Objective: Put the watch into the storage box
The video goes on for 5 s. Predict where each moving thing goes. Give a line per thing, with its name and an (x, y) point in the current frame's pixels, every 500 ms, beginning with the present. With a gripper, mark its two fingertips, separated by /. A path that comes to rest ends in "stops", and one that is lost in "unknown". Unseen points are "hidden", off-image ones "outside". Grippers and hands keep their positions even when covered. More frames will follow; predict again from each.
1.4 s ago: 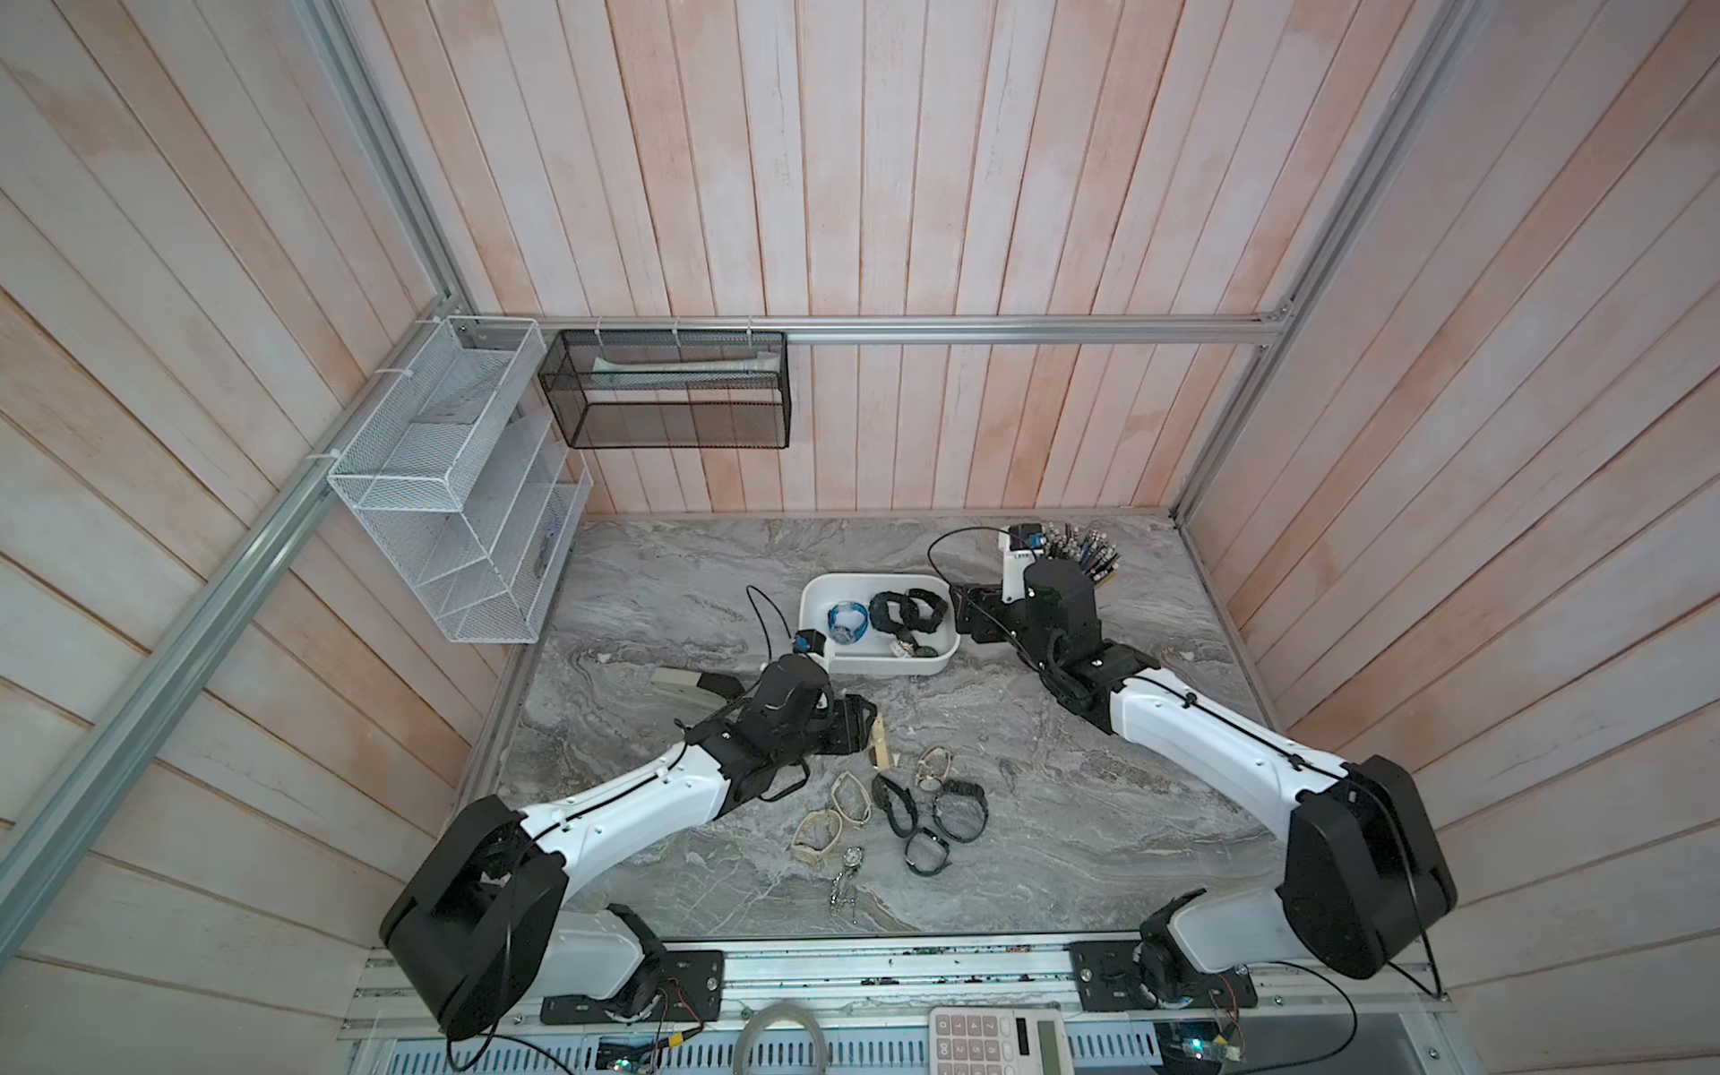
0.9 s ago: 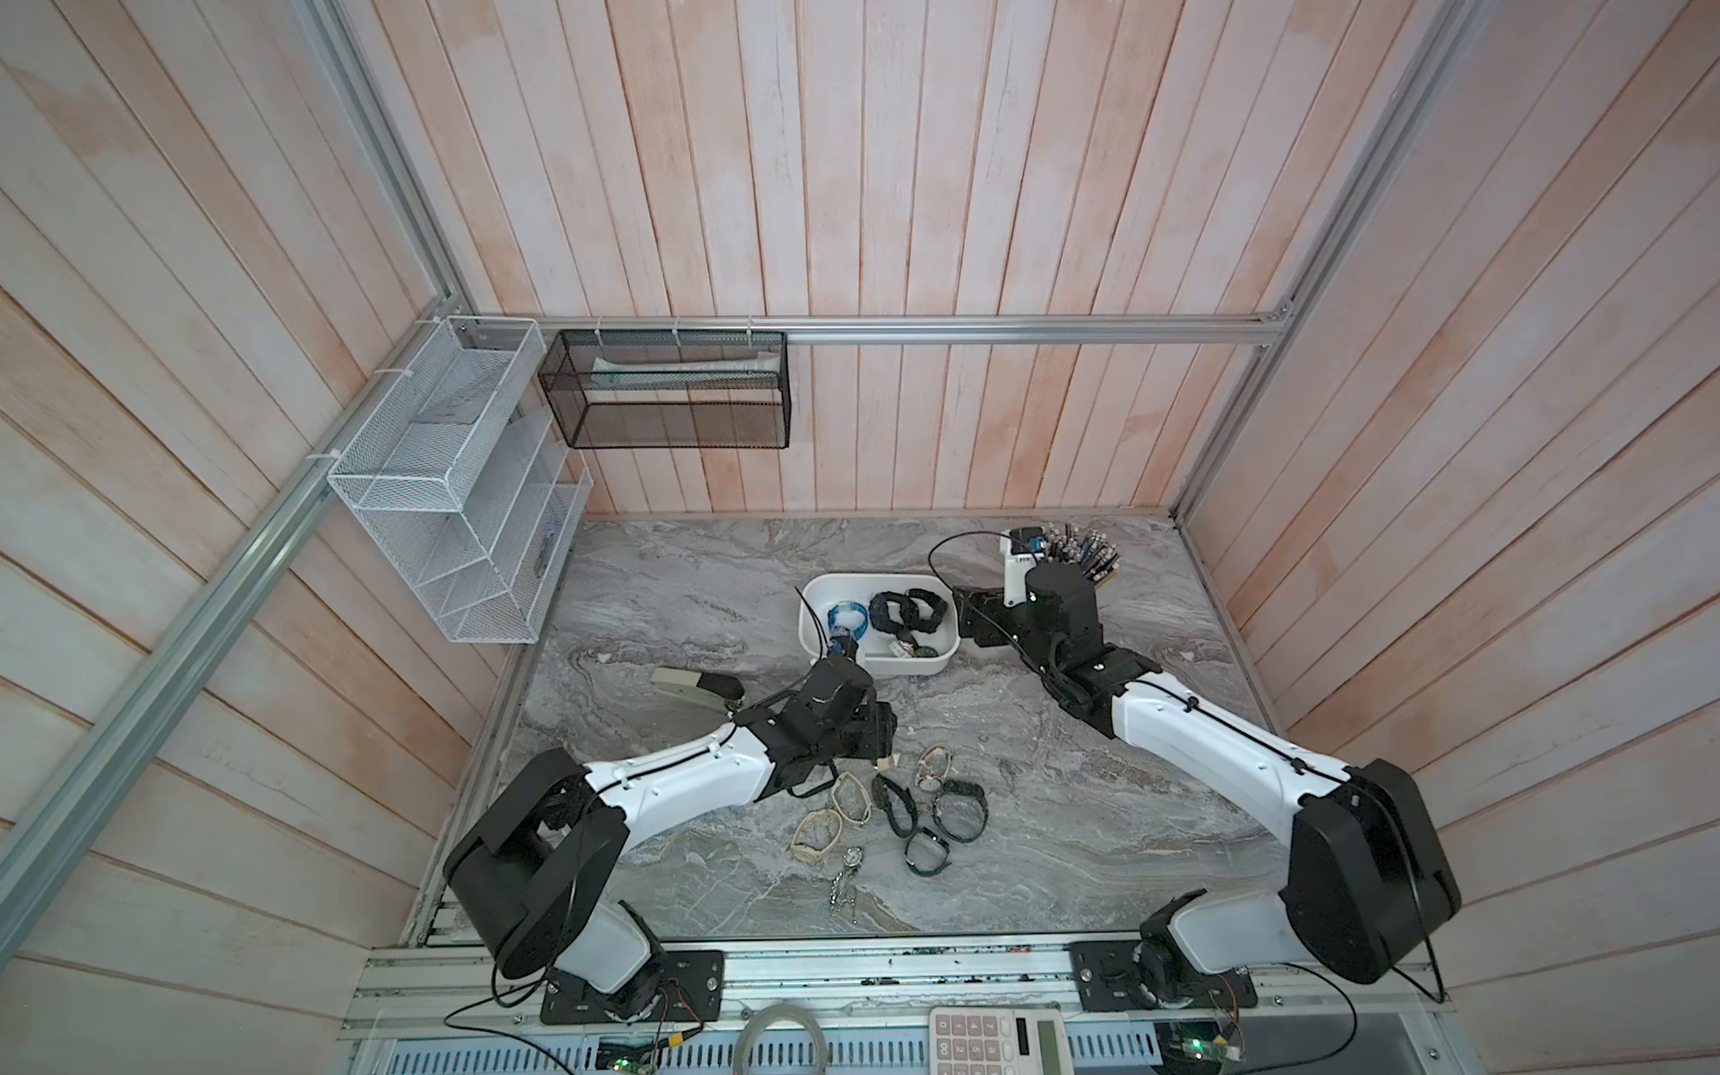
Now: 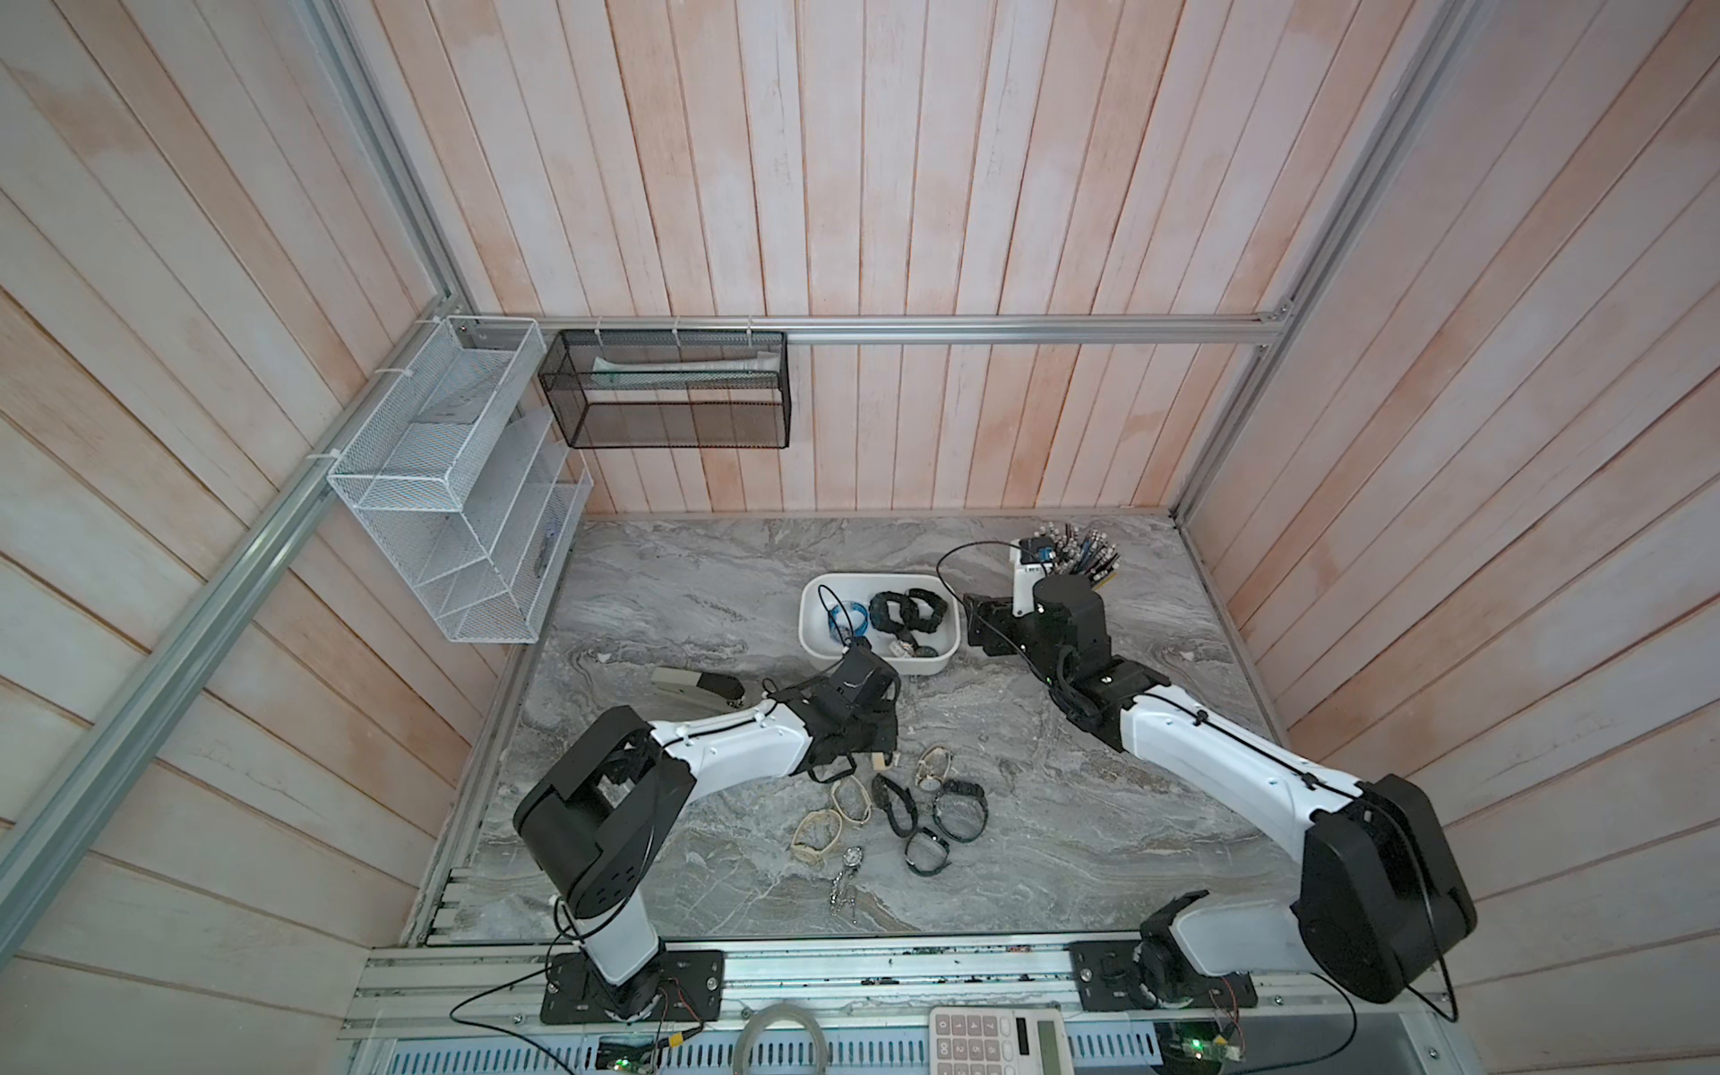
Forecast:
beige strap watch: (881, 744) hidden hidden hidden hidden hidden hidden (814, 602) stops
robot's left gripper: (878, 725)/(887, 725) (878, 708)/(884, 709) (831, 599)/(835, 599) (833, 568)/(838, 568) (821, 577)/(825, 578) (812, 585)/(844, 586) (788, 564)/(850, 565) (770, 657)/(827, 654) stops
robot's right gripper: (965, 596)/(1014, 591) (966, 597)/(1016, 592) (968, 594)/(1018, 590) (970, 593)/(1021, 588) (972, 595)/(1026, 590) (972, 597)/(1026, 592) (969, 600)/(1021, 596) (963, 615)/(1008, 614) (960, 737)/(1002, 738) (966, 804)/(990, 805) (974, 815)/(982, 816)

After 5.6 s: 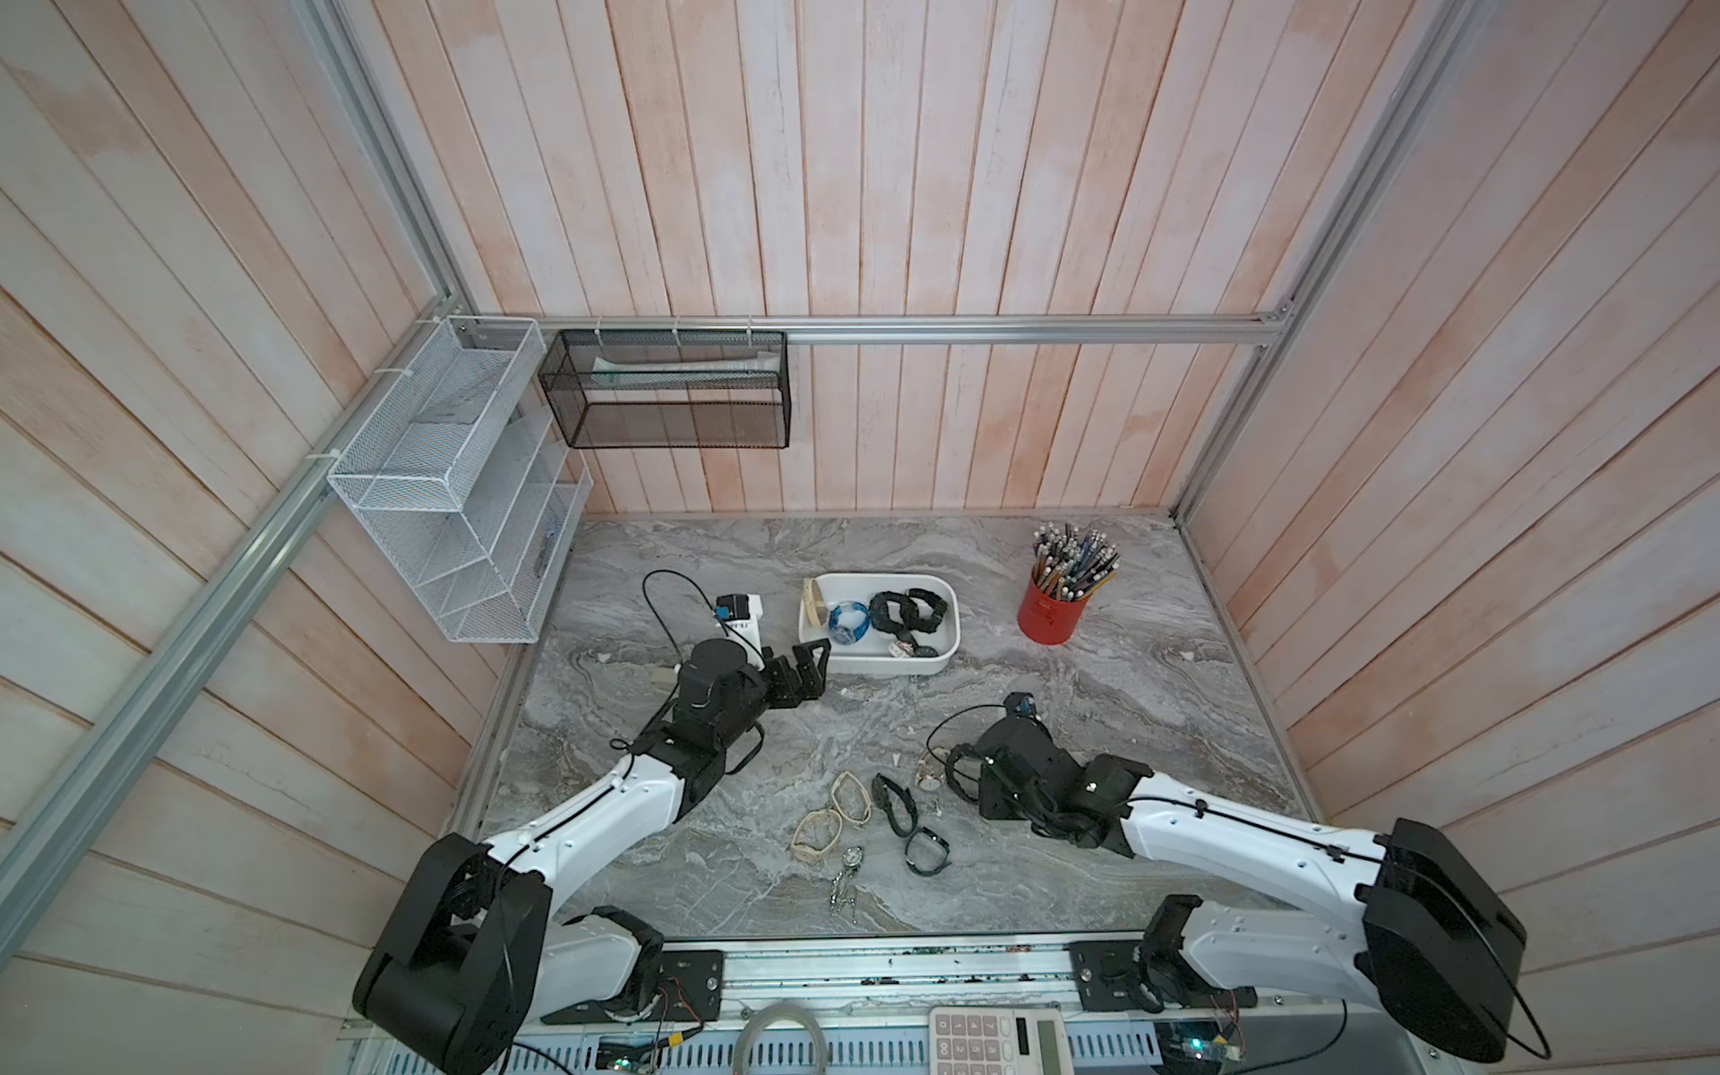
chunky black watch: (970, 774) (920, 678) (883, 611) (870, 601) stops
robot's left gripper: (773, 649)/(828, 644) (757, 650)/(815, 643) (731, 678)/(791, 669) (725, 691)/(785, 681) (727, 695)/(787, 684) (741, 694)/(797, 683) (776, 719)/(816, 715) (809, 795)/(843, 799) (828, 819)/(850, 824) (830, 837)/(846, 842) (831, 835)/(832, 835)
robot's right gripper: (990, 779)/(990, 779) (964, 667)/(965, 667) (906, 611)/(907, 611) (891, 597)/(892, 597) (869, 602)/(894, 591) (927, 590)/(972, 581) (928, 597)/(973, 591) stops

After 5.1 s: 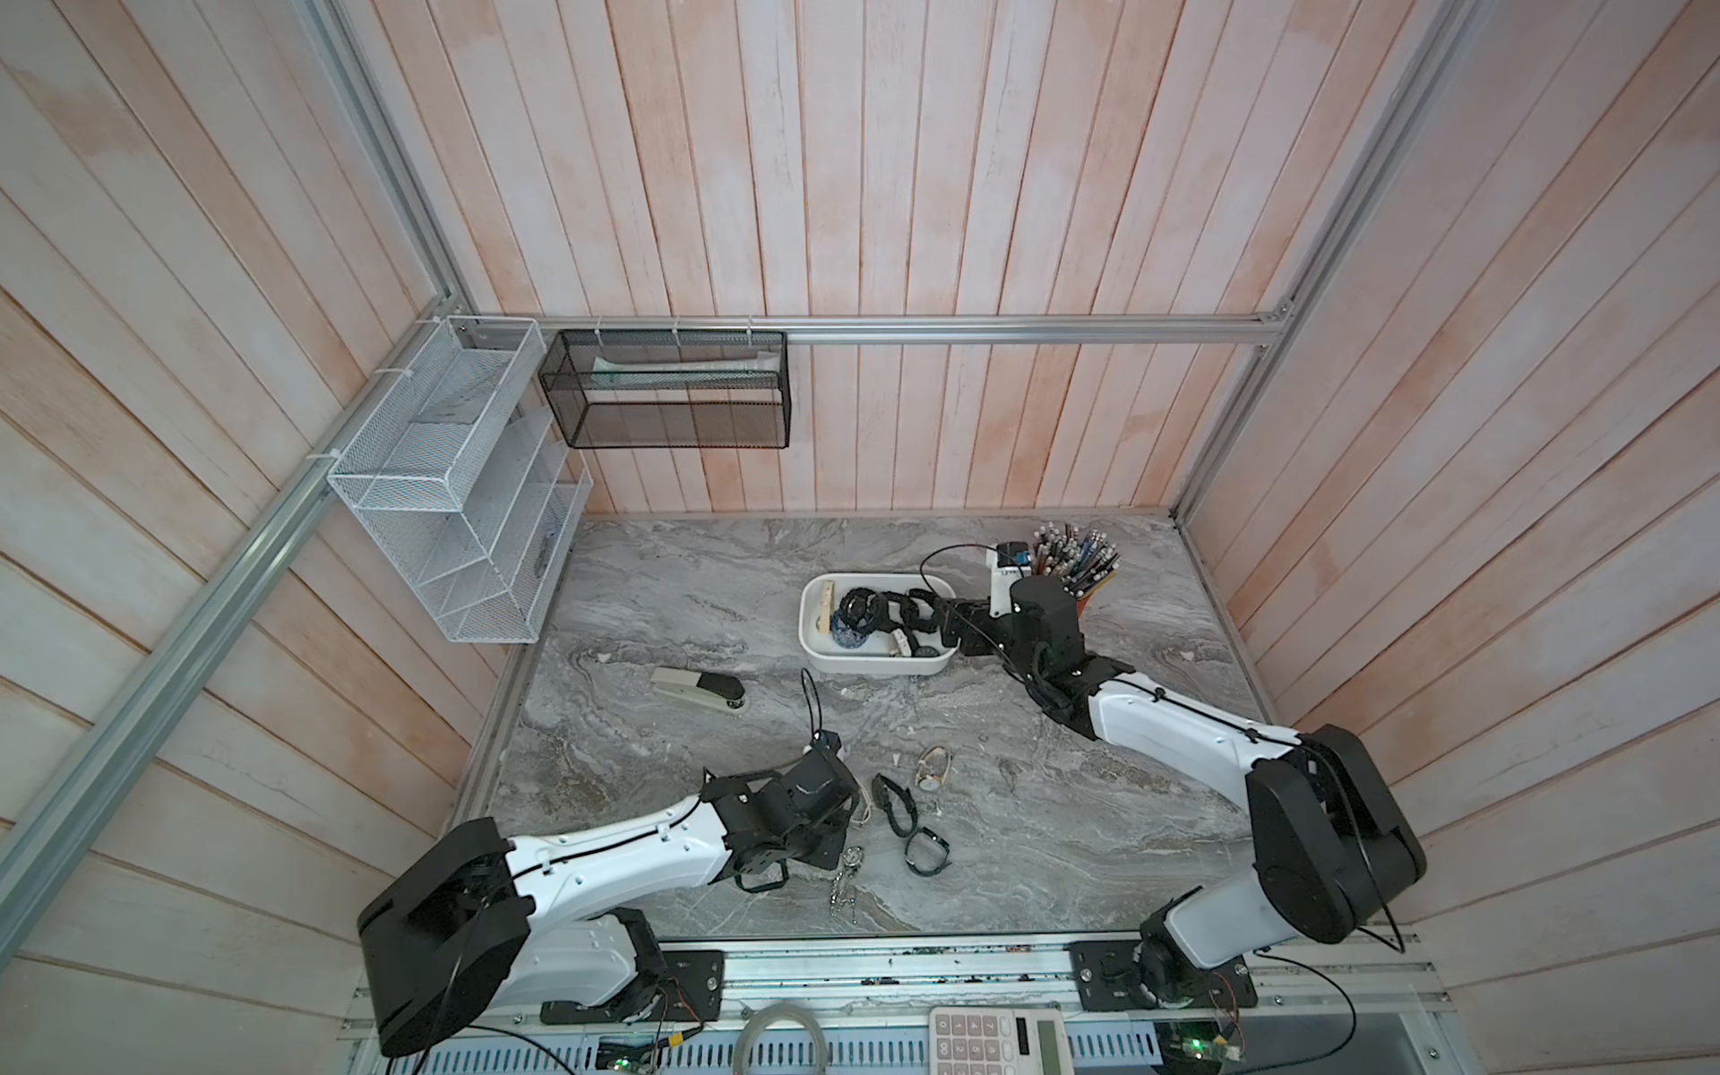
robot's left gripper: (828, 829)/(829, 829) (804, 756)/(805, 756) (820, 643)/(822, 643) (838, 590)/(839, 590) (844, 612)/(845, 612) (822, 602)/(862, 607) (773, 635)/(833, 640) (771, 646)/(831, 648) stops
robot's right gripper: (936, 601)/(983, 598) (942, 600)/(989, 598) (947, 603)/(995, 600) (956, 602)/(1004, 600) (958, 601)/(1007, 600) (957, 601)/(1004, 599) (952, 604)/(998, 604) (944, 648)/(988, 649) (932, 726)/(958, 726) (941, 753)/(955, 753) (946, 750)/(947, 750)

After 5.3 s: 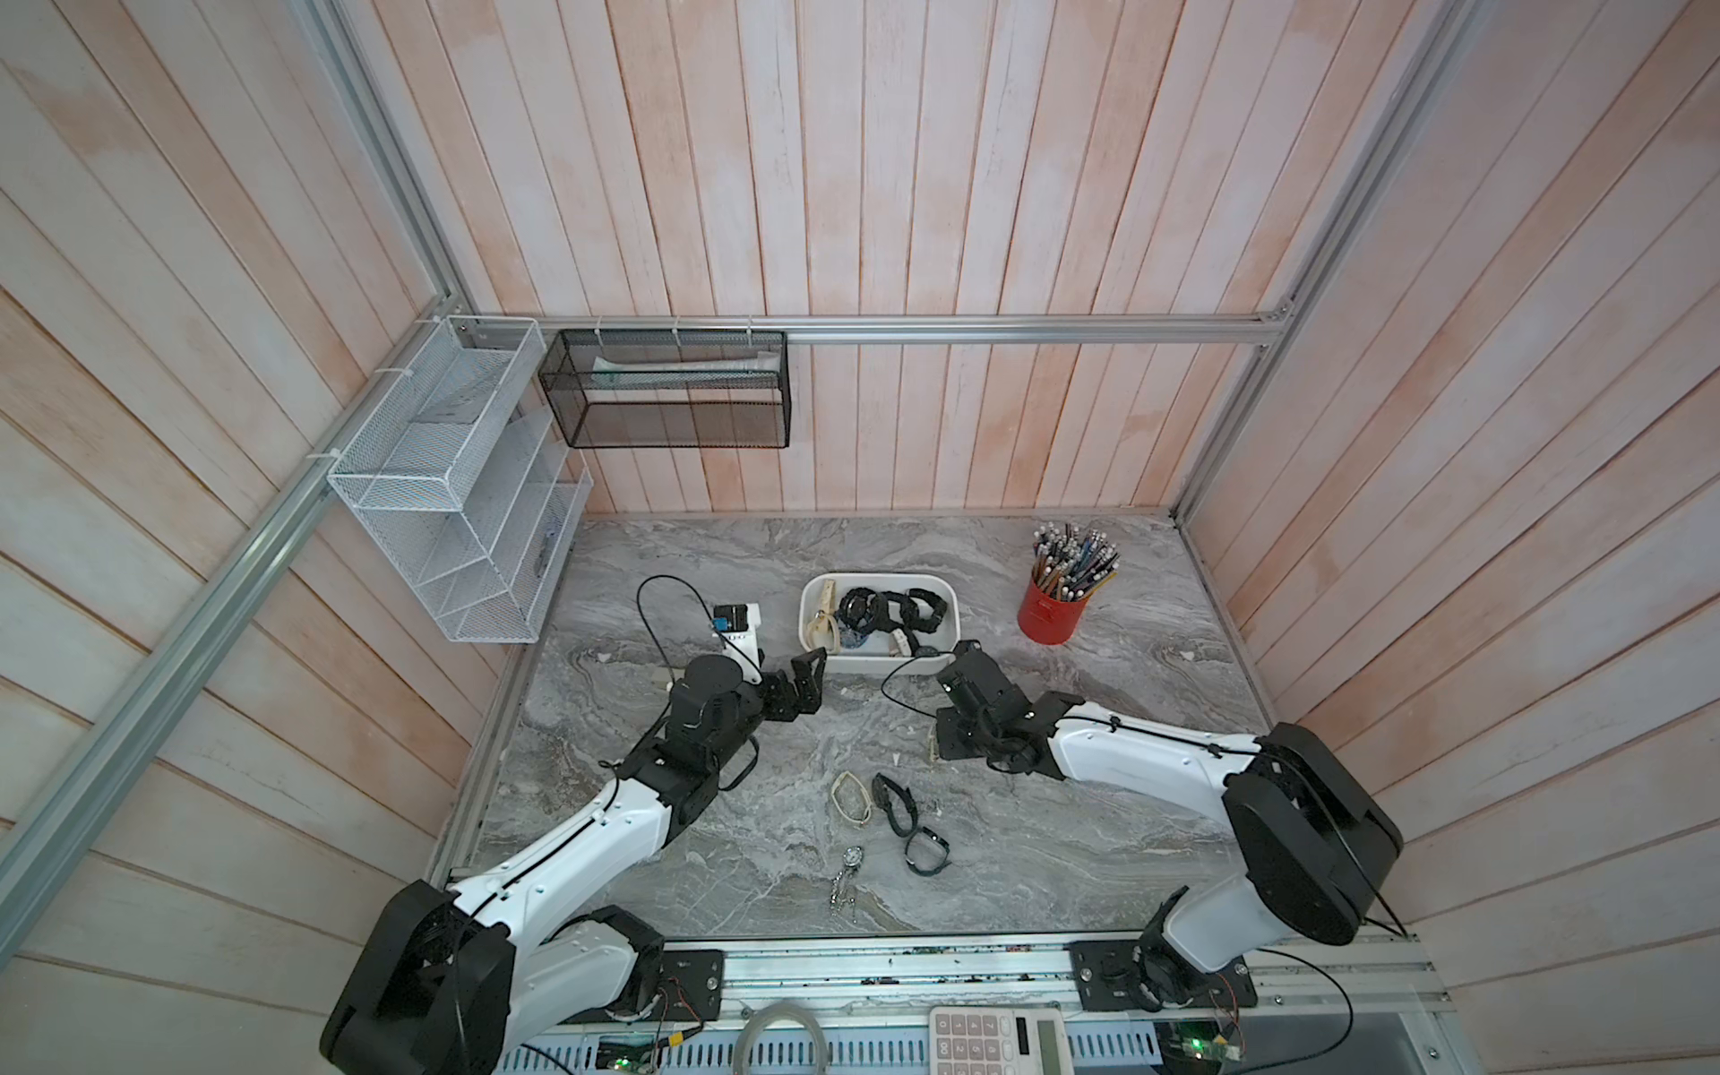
rose gold watch: (935, 747) (938, 634) (924, 605) stops
pale gold watch: (849, 795) (849, 795) (849, 795) (849, 795) (849, 795) (849, 795) (849, 795) (849, 795) (849, 795) (853, 795) (843, 733)
robot's left gripper: (764, 652)/(824, 653) (754, 661)/(815, 660) (747, 686)/(806, 682) (744, 695)/(804, 690) (753, 702)/(811, 697) (766, 713)/(814, 706) (791, 787)/(834, 781) (813, 798)/(854, 795) (821, 808)/(848, 807) (841, 797)/(842, 797) (824, 733)/(825, 733)
robot's right gripper: (949, 724)/(950, 724) (955, 606)/(957, 605) (939, 579)/(939, 578) (923, 579)/(938, 576) (938, 561)/(982, 556) (956, 607)/(1002, 604) (954, 596)/(1000, 593) (962, 596)/(1009, 593) (968, 600)/(1020, 597) stops

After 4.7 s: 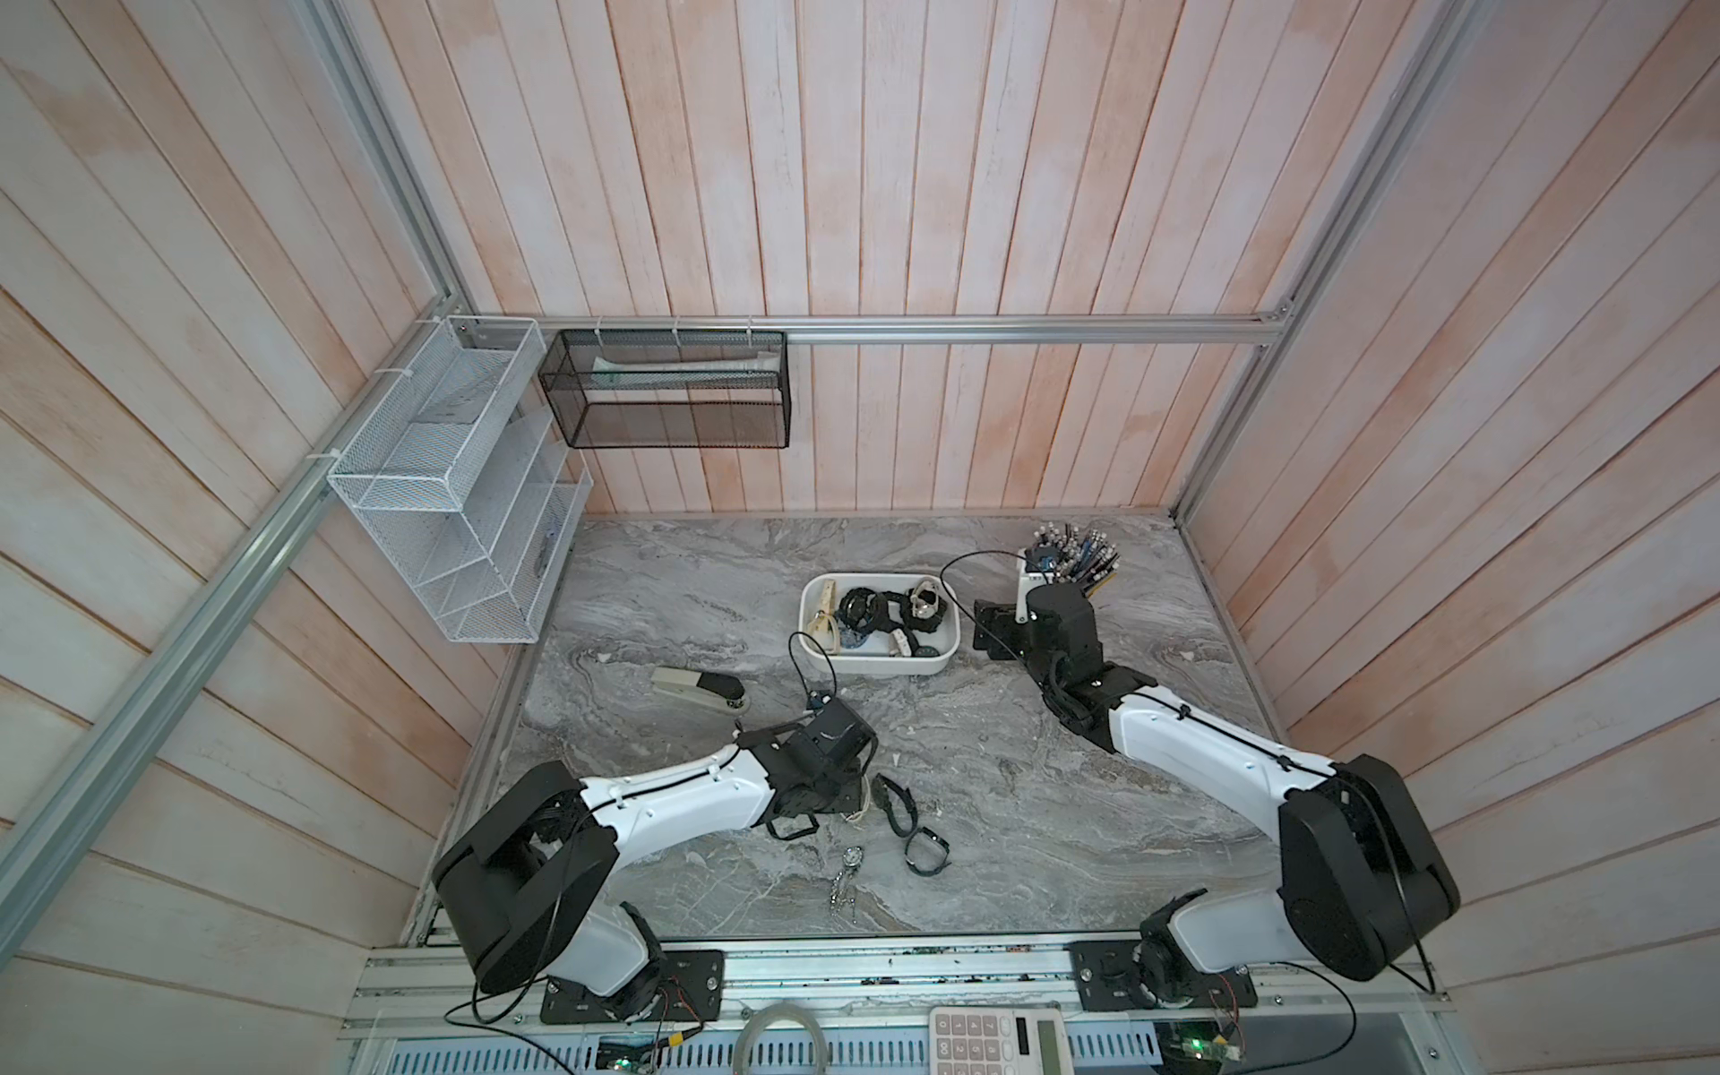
pale gold watch: (855, 795) (836, 691) (830, 640) stops
robot's left gripper: (838, 787)/(840, 787) (816, 673)/(818, 672) (818, 595)/(819, 595) (817, 604)/(819, 605) (797, 595)/(850, 596) (761, 658)/(819, 657) (761, 661)/(818, 659) (758, 660)/(816, 658) (752, 663)/(811, 661) stops
robot's right gripper: (976, 601)/(1029, 599) (976, 601)/(1029, 599) (978, 599)/(1032, 597) (979, 598)/(1032, 596) (976, 594)/(1030, 591) (964, 595)/(1016, 592) (948, 618)/(992, 614) (912, 731)/(939, 722) (903, 775)/(922, 769) (903, 794)/(918, 788) (903, 792)/(905, 791)

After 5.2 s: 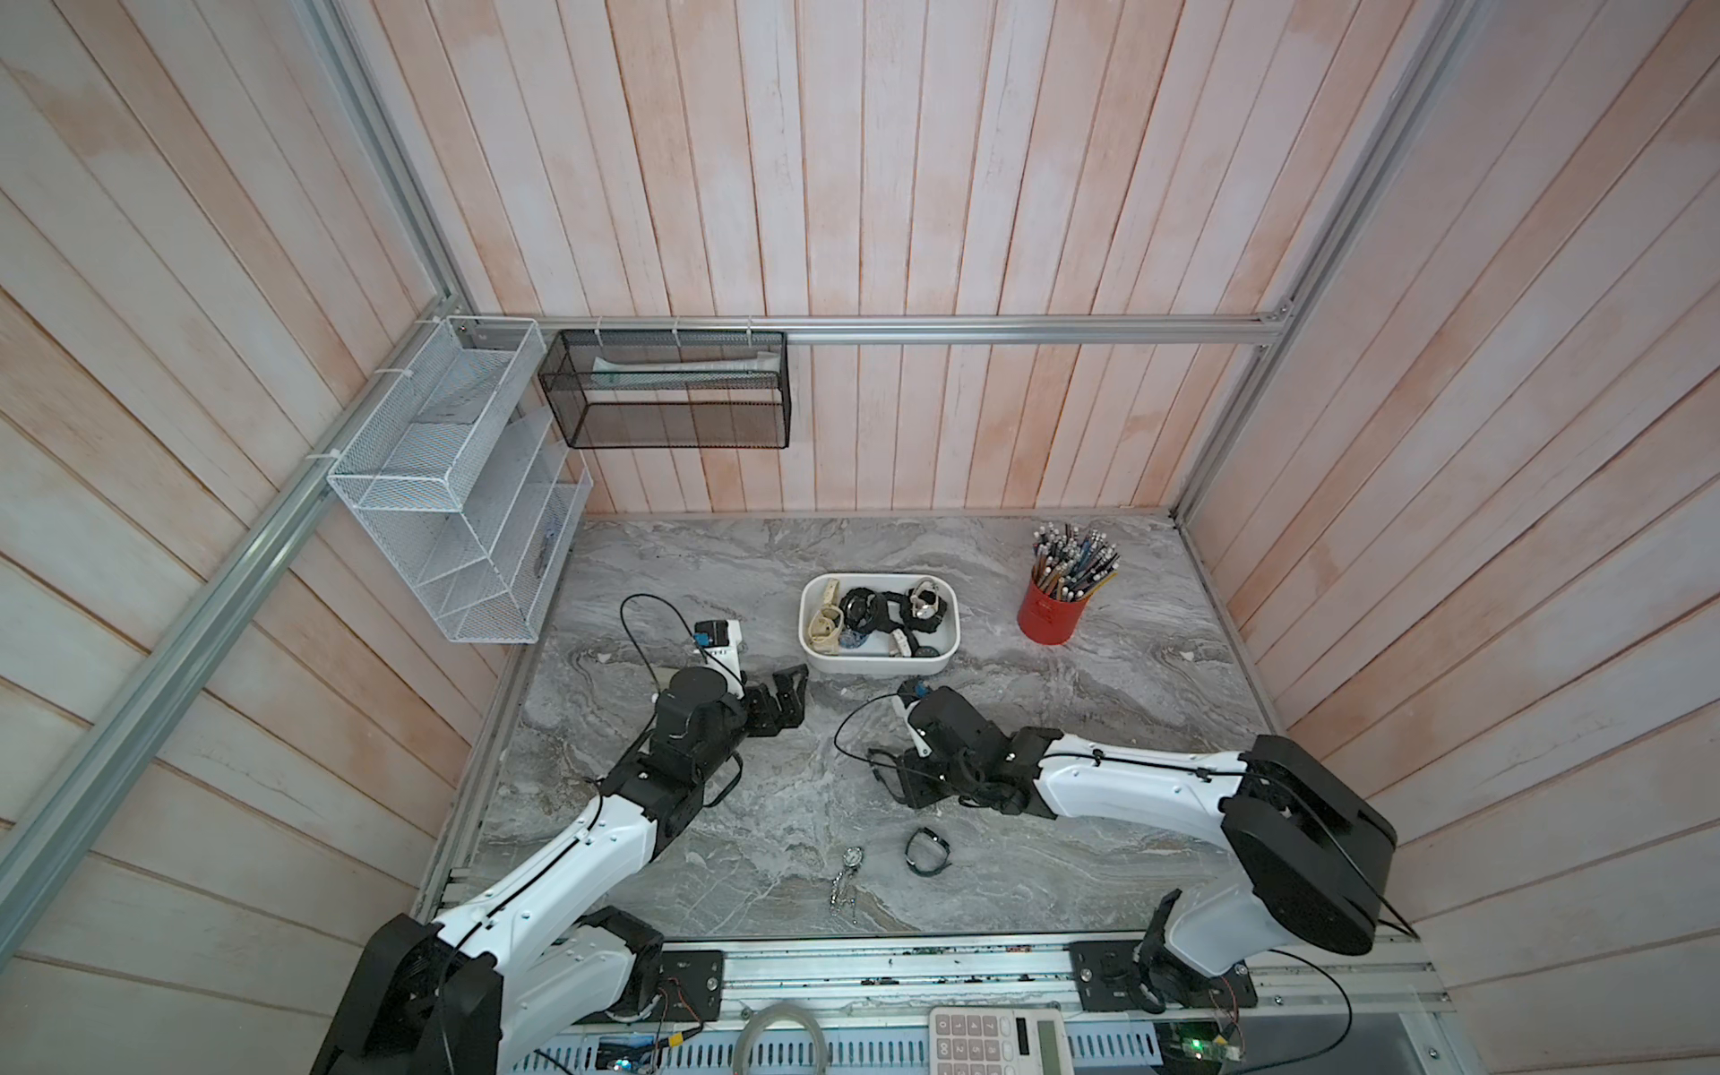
slim black watch: (892, 777) (878, 672) (861, 619) stops
robot's left gripper: (747, 674)/(806, 670) (730, 678)/(791, 672) (718, 700)/(780, 694) (722, 706)/(782, 698) (727, 707)/(785, 700) (773, 739)/(812, 741) (811, 846)/(841, 853) (815, 885)/(837, 892) (834, 880)/(855, 886) (852, 876)/(853, 877) (854, 803)/(856, 803)
robot's right gripper: (897, 768)/(899, 767) (893, 642)/(896, 641) (867, 595)/(870, 594) (857, 610)/(873, 604) (900, 591)/(942, 582) (923, 620)/(967, 612) (922, 619)/(967, 611) (924, 619)/(969, 612) (928, 620)/(973, 613) stops

